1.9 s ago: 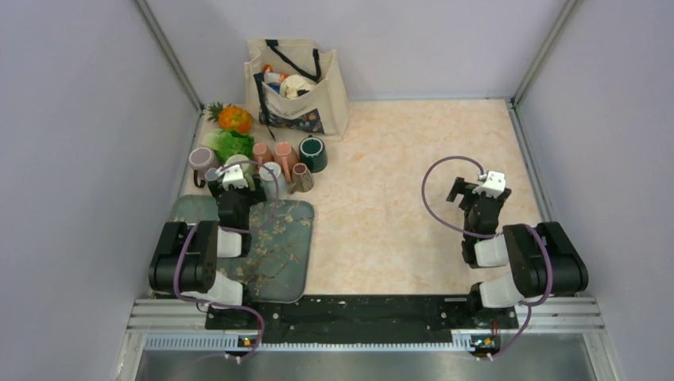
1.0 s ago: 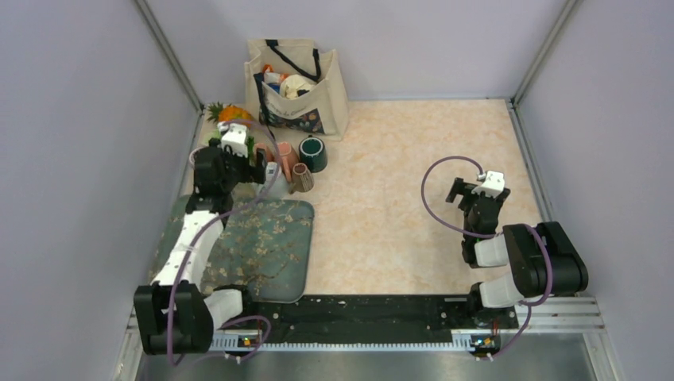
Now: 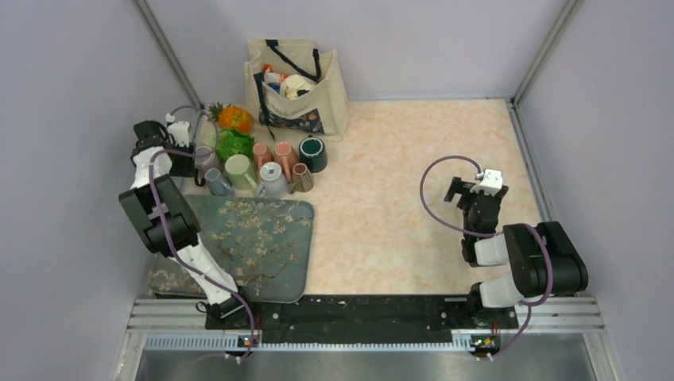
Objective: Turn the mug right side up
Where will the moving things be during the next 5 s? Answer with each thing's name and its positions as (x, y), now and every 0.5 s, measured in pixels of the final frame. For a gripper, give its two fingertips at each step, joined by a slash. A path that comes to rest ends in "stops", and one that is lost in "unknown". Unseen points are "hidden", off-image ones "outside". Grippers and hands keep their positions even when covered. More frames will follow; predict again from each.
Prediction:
lilac mug with black handle: (204, 162) (204, 162) (204, 160) (201, 158) (201, 132) (256, 121) (294, 122) (306, 128) hidden hidden hidden
robot's left gripper: (183, 173)/(195, 174) (192, 172)/(204, 173) (197, 180)/(201, 180) (195, 177)/(197, 176) (194, 156)/(197, 156) (252, 144)/(255, 144) (289, 148)/(291, 148) (293, 155)/(300, 158) (245, 155)/(262, 159) (277, 167)/(296, 181) (281, 183)/(292, 193)
robot's right gripper: (455, 180)/(486, 185) (455, 180)/(486, 185) (455, 180)/(486, 185) (454, 180)/(486, 186) (416, 157)/(447, 156) (322, 144)/(342, 136) (302, 133)/(309, 128) (295, 135)/(296, 134) (303, 179)/(304, 176) (303, 221)/(302, 218) (298, 215)/(296, 212)

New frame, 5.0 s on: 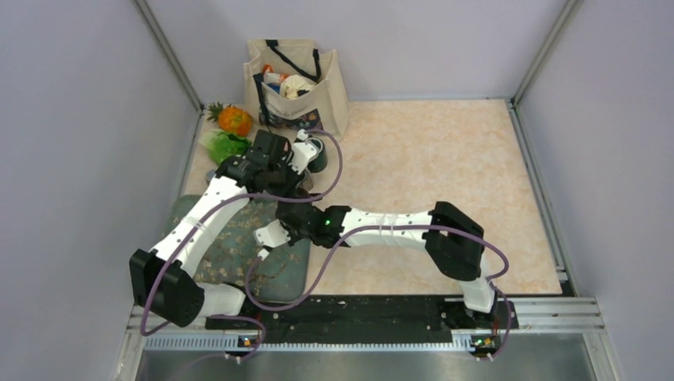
lilac mug with black handle: hidden hidden hidden (262, 205) (192, 209) (184, 213) (185, 213) (185, 213) hidden hidden hidden
robot's left gripper: (282, 185)/(291, 193) (283, 194)/(284, 195) (276, 198)/(277, 198) (251, 200)/(252, 200) (176, 219)/(177, 219) (167, 216)/(167, 216) (159, 206)/(178, 203) (222, 177)/(227, 176) (223, 186)/(231, 183) (210, 187)/(218, 185) (209, 182)/(212, 181)
robot's right gripper: (298, 215)/(296, 212) (298, 218)/(296, 213) (303, 224)/(297, 208) (304, 227)/(301, 208) (313, 218)/(315, 197) (313, 219)/(316, 198) (320, 209)/(326, 188) (338, 215)/(346, 196) (342, 213)/(350, 194) stops

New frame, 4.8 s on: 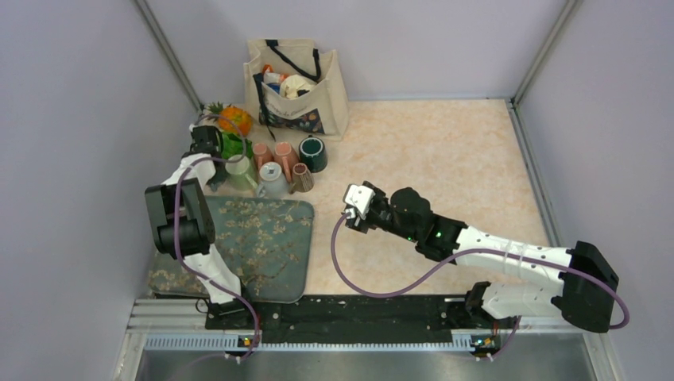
small blue-grey mug: (218, 181) (217, 178) (217, 174) (242, 166) (267, 158) (279, 156) (289, 154) hidden hidden hidden (285, 222)
robot's left gripper: (209, 183)/(212, 182) (212, 182)/(216, 182) (212, 183)/(215, 182) (230, 175)/(233, 174) (260, 170)/(262, 169) (271, 168)/(273, 167) (231, 174)/(247, 170) (219, 180)/(236, 177) (226, 181)/(243, 178) (241, 180)/(260, 181) (275, 202)/(292, 213)
robot's right gripper: (342, 211)/(351, 191) (335, 217)/(346, 191) (302, 216)/(318, 189) (275, 190)/(292, 175) (266, 167)/(278, 161) (270, 158)/(271, 157) (290, 170)/(292, 167) (293, 238)/(291, 235) (304, 245)/(294, 234) (304, 245)/(292, 224) (351, 195)/(362, 168)

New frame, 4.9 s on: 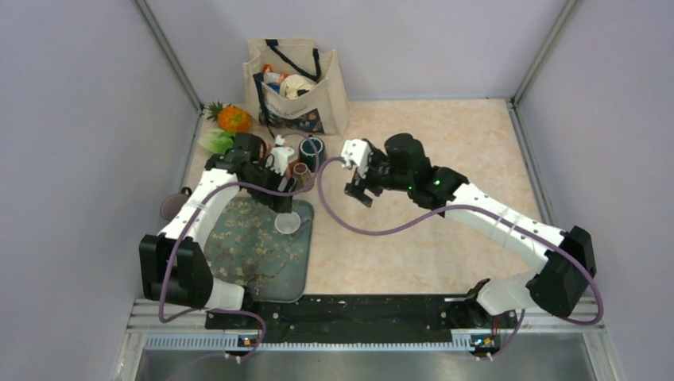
small blue-grey mug: (289, 222) (262, 218) (236, 214) (209, 211) hidden hidden hidden hidden (158, 254) hidden (158, 254)
robot's left gripper: (272, 198)/(291, 210) (284, 215)/(284, 215) (218, 212)/(218, 212) (201, 213)/(201, 213) (167, 246)/(168, 246) (153, 257)/(153, 257) (148, 257)/(160, 255) (155, 234)/(173, 236) (222, 173)/(237, 171) (242, 179)/(254, 174) (240, 180)/(245, 179)
robot's right gripper: (344, 194)/(353, 166) (351, 199)/(364, 175) (351, 200)/(363, 175) (350, 200)/(362, 176) (349, 203)/(360, 179) (348, 203)/(359, 179) (348, 204)/(358, 180) (347, 205)/(357, 180) (349, 211)/(358, 187) stops

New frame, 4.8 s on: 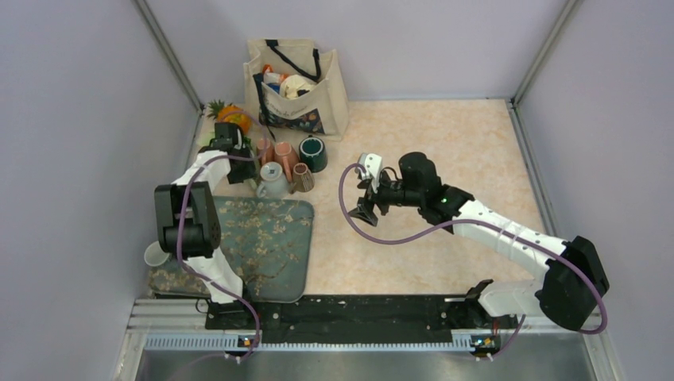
light green mug: (245, 168) (244, 165) (243, 155) (248, 133) (285, 120) (309, 128) (317, 143) (304, 213) (304, 214) (305, 211) (293, 208)
robot's left gripper: (243, 180)/(253, 177) (243, 182)/(246, 181) (238, 178)/(241, 177) (250, 159)/(252, 158) (289, 151)/(291, 151) (305, 156)/(306, 157) (257, 155)/(272, 159) (275, 154)/(292, 167) (292, 184)/(307, 201) (294, 201)/(294, 202) (282, 200)/(282, 200)
robot's right gripper: (349, 212)/(357, 187) (349, 213)/(357, 188) (340, 207)/(350, 185) (312, 182)/(328, 166) (299, 148)/(313, 134) (304, 138)/(304, 137) (312, 159)/(313, 157) (310, 230)/(309, 227) (310, 224)/(309, 222) (309, 224)/(307, 221) (309, 223)/(302, 209)

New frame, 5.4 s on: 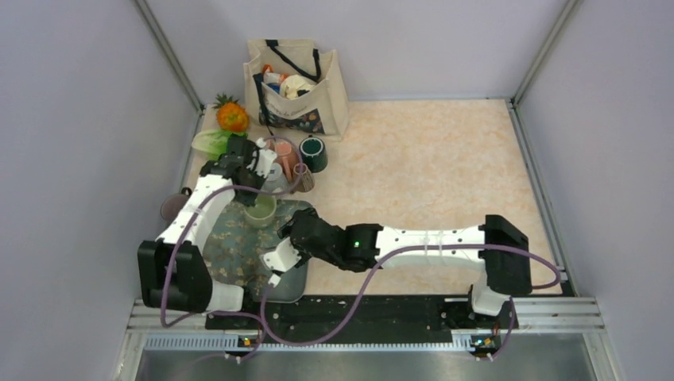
light green mug: (261, 208) (215, 249) (206, 259) (200, 260) hidden (194, 262) (194, 262) hidden (198, 262) stops
pale grey mug: (273, 180) (273, 180) (273, 180) (273, 180) (273, 180) (274, 180) (275, 175) (274, 172) (287, 159) (298, 159) (311, 162)
robot's left gripper: (249, 202)/(249, 202) (202, 248)/(202, 248) (190, 260)/(191, 260) (177, 243)/(195, 247) (229, 187)/(250, 200) (249, 183)/(263, 193) (263, 189)/(263, 189) (259, 187)/(261, 188) (278, 179)/(279, 180) (292, 182)/(293, 183) (260, 185)/(275, 194)
robot's right gripper: (303, 229)/(295, 213) (303, 244)/(296, 226) (306, 246)/(299, 229) (307, 243)/(302, 225) (316, 220)/(322, 188) (318, 219)/(328, 184) (318, 219)/(327, 184) (305, 211)/(319, 180) (304, 178)/(314, 169) (304, 168)/(304, 167) (314, 176)/(315, 175)

